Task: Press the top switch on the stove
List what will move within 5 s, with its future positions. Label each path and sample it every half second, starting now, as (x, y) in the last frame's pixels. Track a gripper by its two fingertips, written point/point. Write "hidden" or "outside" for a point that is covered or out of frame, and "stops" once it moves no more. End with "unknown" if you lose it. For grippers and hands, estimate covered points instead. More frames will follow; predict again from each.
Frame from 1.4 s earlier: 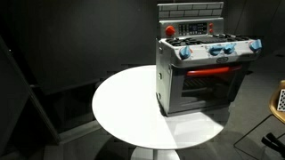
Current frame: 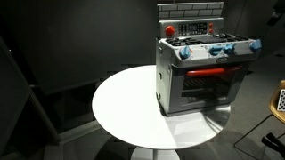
black robot gripper: (269, 24)/(283, 24) (252, 24)/(268, 23) (236, 24)/(252, 22) (225, 24)/(241, 22) (221, 25)/(238, 22) (218, 26)/(234, 23) (215, 26)/(231, 23) (212, 25)/(228, 22) (212, 25)/(228, 21) (214, 25)/(230, 22) (224, 23)/(242, 21)

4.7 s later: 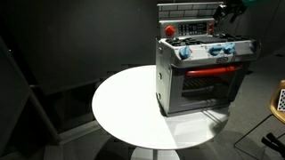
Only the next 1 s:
black robot gripper: (215, 26)/(232, 23) (232, 21)/(251, 19) (248, 17)/(268, 16)

